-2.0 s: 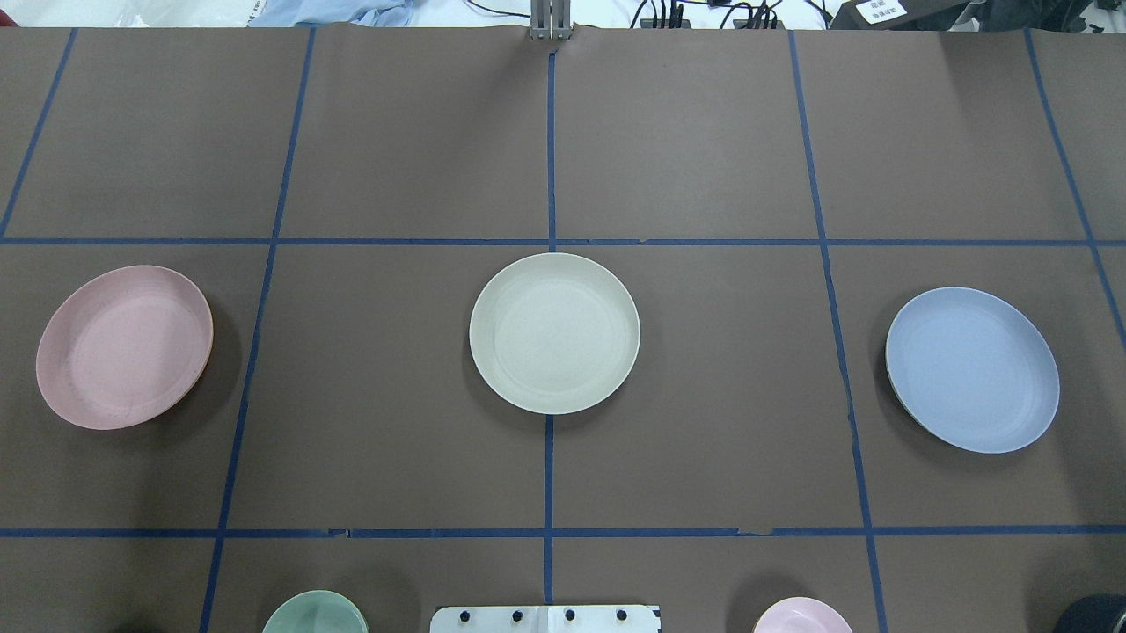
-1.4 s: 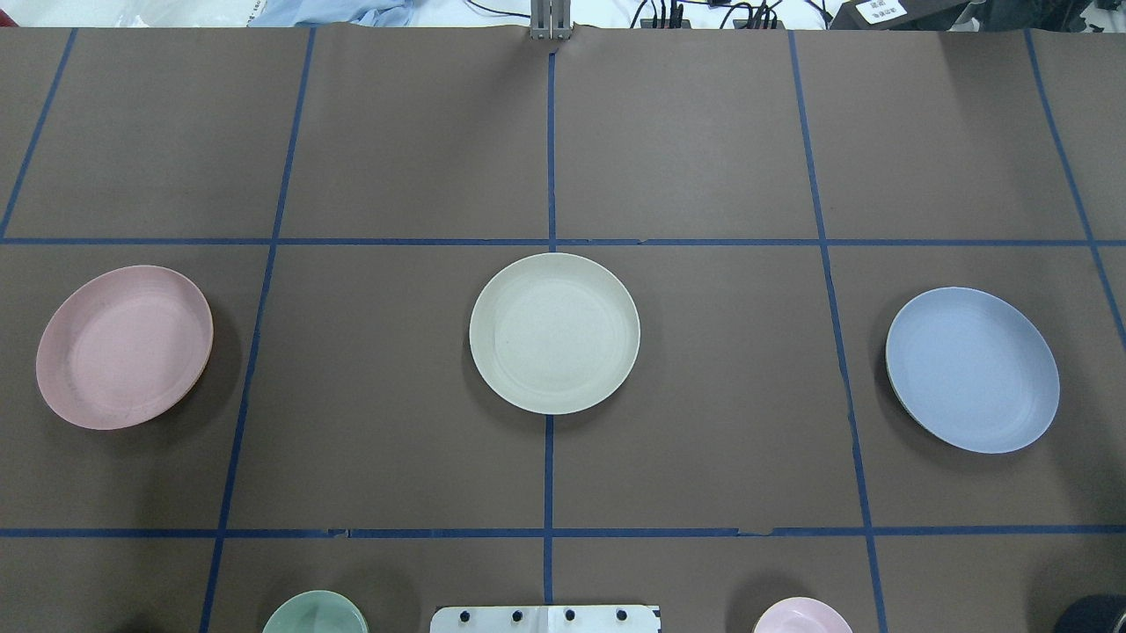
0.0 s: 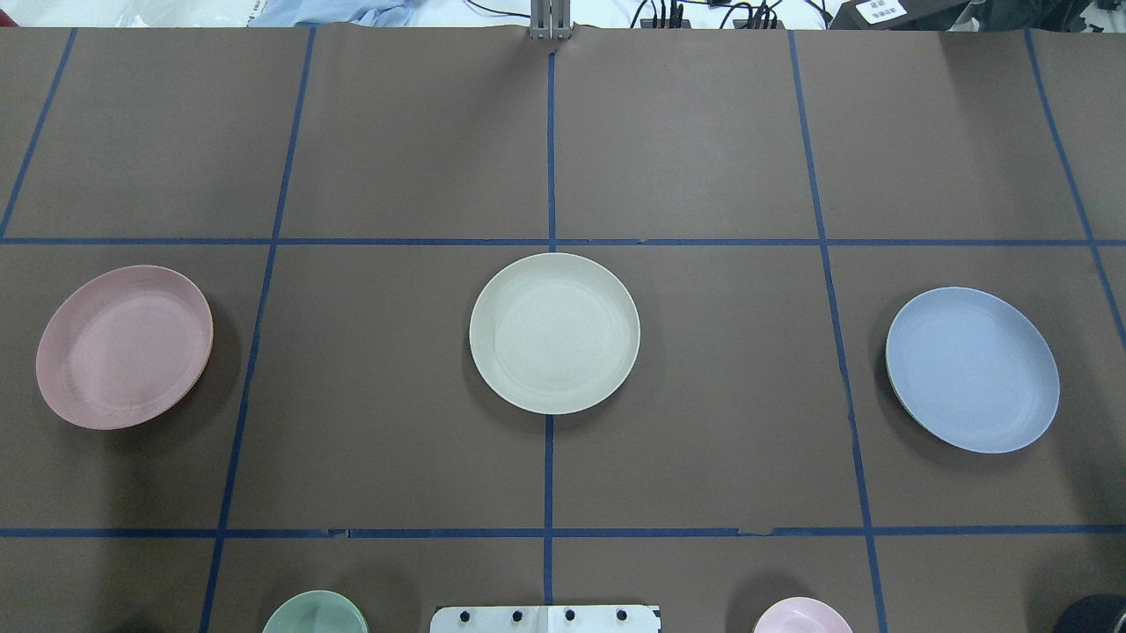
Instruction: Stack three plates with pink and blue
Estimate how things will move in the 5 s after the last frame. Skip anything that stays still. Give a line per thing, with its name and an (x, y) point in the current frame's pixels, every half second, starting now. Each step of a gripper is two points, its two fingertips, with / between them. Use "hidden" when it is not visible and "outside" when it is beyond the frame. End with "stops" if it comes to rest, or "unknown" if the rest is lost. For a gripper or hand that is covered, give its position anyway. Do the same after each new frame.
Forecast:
pink plate: (125, 346) (125, 346) (125, 346) (134, 353) (166, 364) (229, 345) (420, 325) (517, 333) (566, 338) stops
robot's left gripper: outside outside/(54, 322) (21, 330)/(65, 343) (63, 349)/(76, 352) (93, 351)/(97, 352) (144, 315)/(146, 315) (337, 299)/(340, 299) (457, 325)/(461, 325) (484, 325)/(487, 324) (475, 318)/(493, 317) (400, 266)/(462, 273)

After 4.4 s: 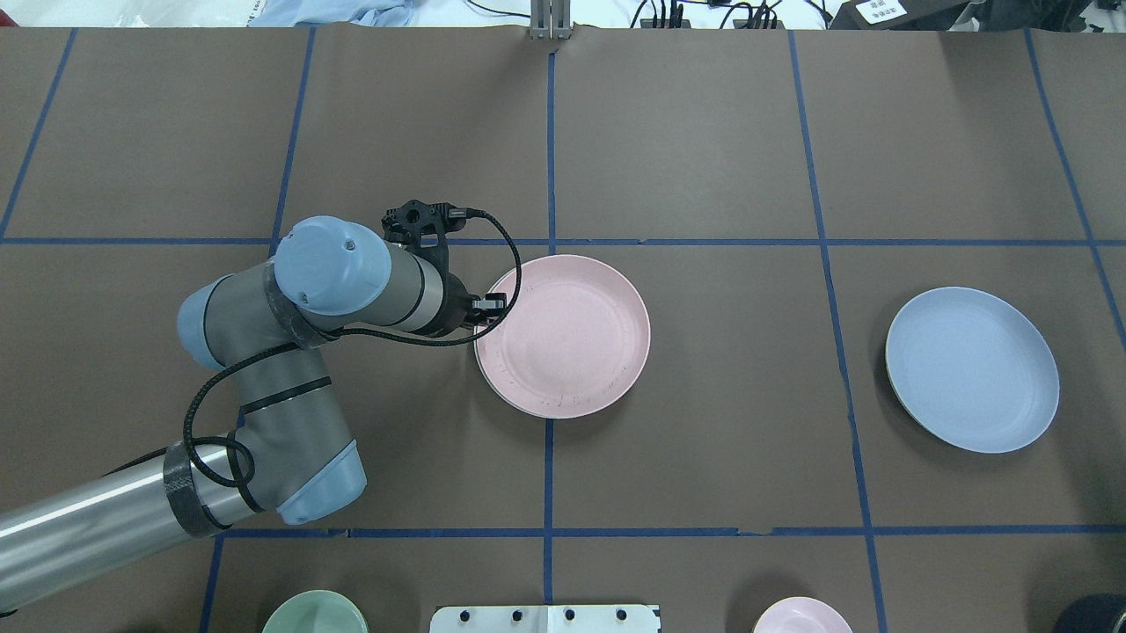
blue plate: (971, 369) (971, 369) (971, 369) (971, 369) (971, 369) (971, 373) (968, 397) (866, 331) (764, 265) (617, 282) (562, 321)
robot's left gripper: (479, 320)/(491, 319) (414, 274)/(475, 279) (281, 213)/(341, 237) (104, 141)/(158, 186) (82, 134)/(136, 181) stops
robot's right gripper: outside outside outside (1122, 354)/outside (1065, 369)/(1117, 370) (1023, 383)/(1065, 382) (1031, 383)/(1038, 383) (993, 344)/(996, 344) (850, 273)/(853, 274) (699, 294)/(702, 296) (638, 329)/(642, 330)

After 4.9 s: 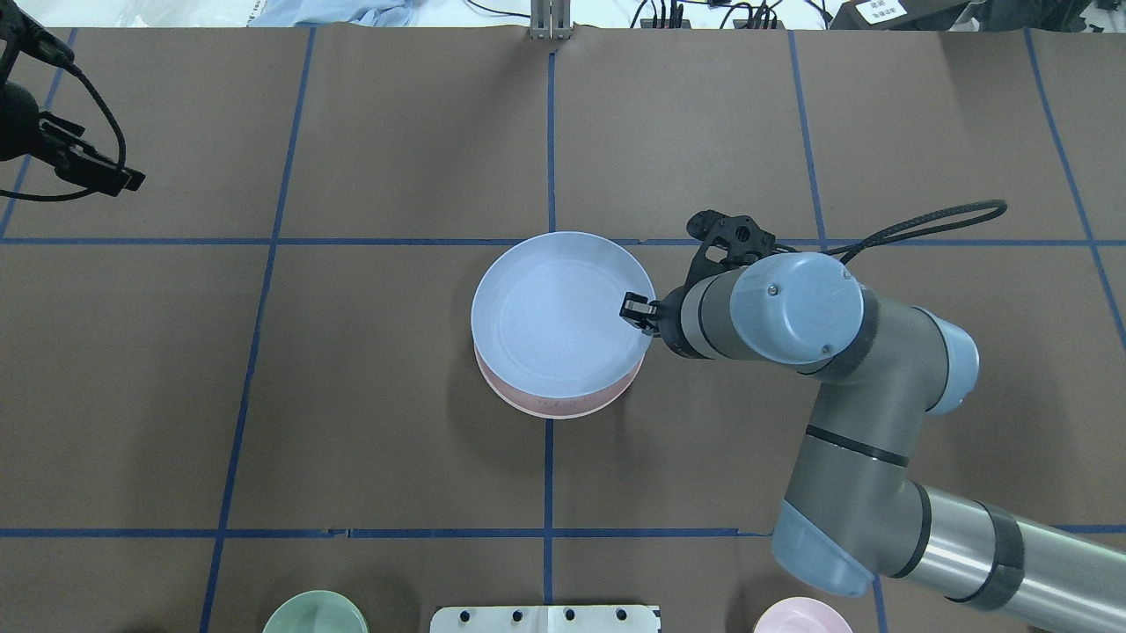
robot's left gripper: (83, 138)/(139, 182) (84, 138)/(139, 181) (67, 147)/(124, 190) outside/(2, 198) outside outside outside outside outside stops
robot's right gripper: (646, 326)/(649, 327) (622, 317)/(652, 327) (648, 266)/(715, 284) (805, 181)/(883, 181) (1047, 180)/(1124, 161) outside outside outside outside stops

